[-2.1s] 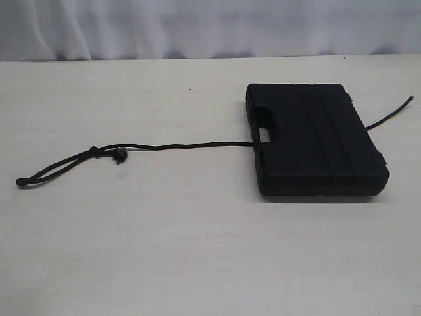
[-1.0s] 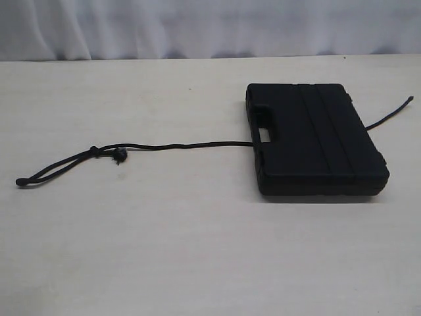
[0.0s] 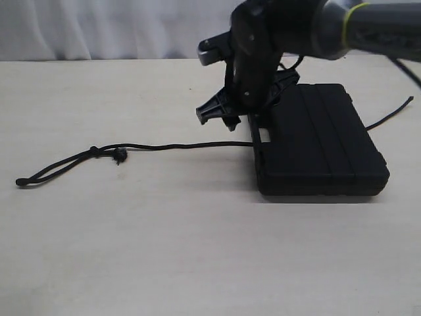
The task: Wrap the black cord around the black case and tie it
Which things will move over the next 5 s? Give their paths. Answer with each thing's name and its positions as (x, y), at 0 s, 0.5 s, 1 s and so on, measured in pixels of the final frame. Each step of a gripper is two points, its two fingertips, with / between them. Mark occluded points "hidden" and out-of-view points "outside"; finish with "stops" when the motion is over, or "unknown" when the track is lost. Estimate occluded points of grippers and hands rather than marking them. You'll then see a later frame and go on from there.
black plastic case: (316, 139) (316, 139) (316, 139) (318, 138) (317, 132) (319, 116) (351, 102) (382, 99) (385, 99) stops
black cord with loop: (191, 145) (191, 145) (191, 145) (191, 145) (182, 145) (168, 144) (180, 142) (194, 140) stops
robot's right gripper: (231, 127)/(258, 116) (244, 137)/(268, 124) (246, 145)/(265, 134) (250, 141)/(262, 134) (252, 124)/(265, 117) (264, 90)/(279, 86) (334, 56)/(347, 59) (399, 69)/(414, 69) (398, 66)/(420, 67) (396, 58)/(418, 60) (400, 60)/(415, 60)

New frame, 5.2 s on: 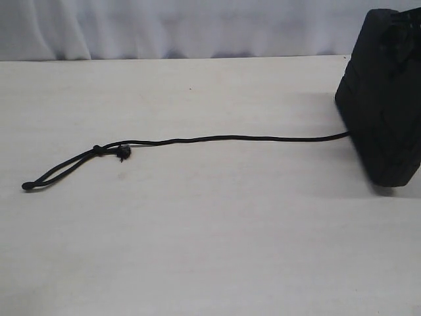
black plastic case: (387, 100) (382, 89) (355, 82) (318, 102) (315, 102) stops
robot's right gripper: (400, 60)/(415, 61) (393, 36)/(406, 37) (347, 30)/(360, 30) (307, 54)/(320, 54) (304, 62)/(318, 62) (302, 42)/(329, 42) (300, 60)/(324, 59) (303, 25)/(329, 25) outside outside outside

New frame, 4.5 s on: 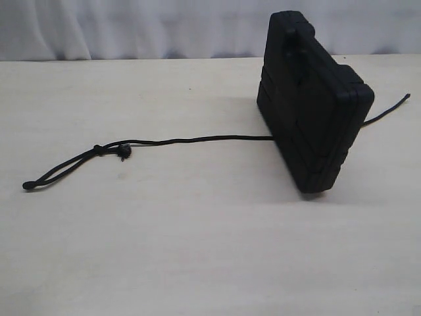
black cord with loop: (194, 140) (194, 140) (194, 140) (194, 140) (194, 140) (203, 140) (217, 142) (236, 153) (247, 159) (248, 158) (257, 154)
robot's left gripper: outside outside outside (43, 100)/(48, 101) (76, 136)/(98, 151) (95, 147)/(108, 162) (159, 171)/(165, 171) (198, 177)/(218, 181) (197, 166)/(175, 197) (208, 166)/(189, 196) (203, 191)/(199, 198)

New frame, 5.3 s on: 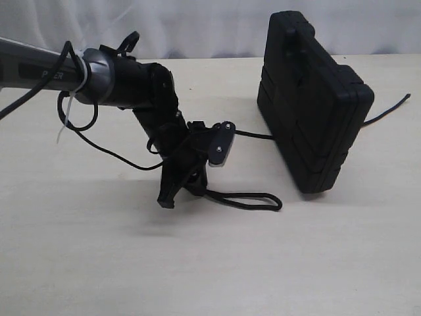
black cord with loop: (262, 152) (266, 133) (273, 108) (280, 102) (278, 100) (275, 95) (280, 103) (284, 101) (290, 100) (296, 96) (301, 95)
robot's left gripper: (202, 191)/(199, 197) (191, 147)/(191, 154) (203, 102)/(206, 108) (220, 90)/(222, 96) (207, 91)/(210, 98) (207, 73)/(210, 79) (224, 87)/(226, 94) (230, 80)/(233, 86) (255, 78)/(258, 85) (280, 63)/(283, 70) (281, 59)/(284, 67)
robot's right gripper: outside outside outside outside outside outside outside (396, 65)/(399, 66) (392, 65)/(395, 65) (382, 50)/(386, 51) (359, 57)/(389, 57)

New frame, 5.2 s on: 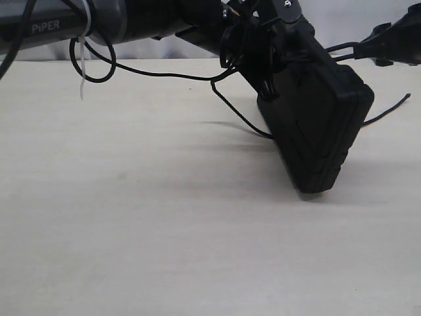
black plastic case: (313, 103) (311, 105) (309, 109) (305, 108) (303, 107) (303, 107) (302, 107) (301, 107) (278, 111) (240, 131) (224, 144)
black cord with loop: (303, 94) (303, 94) (303, 95) (303, 95) (303, 95) (303, 96) (302, 97) (301, 98) (288, 109) (268, 120) (260, 124)
robot's left gripper: (281, 59)/(284, 67) (281, 59)/(284, 67) (282, 59)/(285, 67) (283, 61)/(286, 68) (284, 62)/(288, 69) (286, 67)/(289, 74) (286, 67)/(289, 74) (286, 67)/(289, 75) (209, 44)/(216, 57) (181, 43)/(189, 52) (234, 104)/(235, 115)
robot's right gripper: (359, 52)/(389, 46) (341, 57)/(368, 43) (348, 52)/(350, 51) (346, 41)/(349, 39) (342, 47)/(357, 39) (361, 76)/(382, 39) (336, 77)/(351, 36) (335, 65)/(336, 62) (322, 72)/(323, 69) (284, 82)/(285, 79) (276, 104)/(280, 86)

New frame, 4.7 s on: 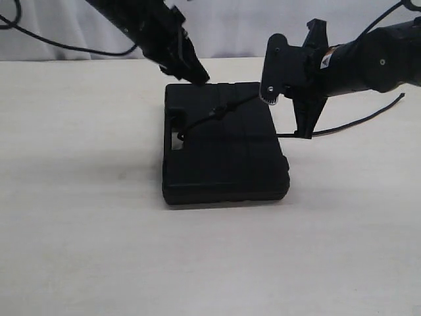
black cord with loop: (260, 123) (260, 124) (260, 124) (261, 126) (262, 133) (263, 136) stops
robot's left gripper: (203, 76)/(208, 85) (242, 118)/(243, 131) (229, 119)/(230, 124) (247, 122)/(250, 126) (239, 116)/(245, 142) (239, 123)/(240, 129) (238, 122)/(239, 139) (238, 122)/(237, 139) (236, 122)/(236, 139) (236, 120)/(236, 137) (246, 133)/(245, 140)
robot's right gripper: (280, 91)/(281, 89) (275, 106)/(280, 83) (275, 108)/(283, 86) (370, 81)/(395, 79) (347, 76)/(370, 74) (354, 83)/(376, 86) (374, 105)/(399, 116) (396, 97)/(417, 111) (394, 94)/(405, 104) (373, 82)/(375, 82) (343, 70)/(345, 70)

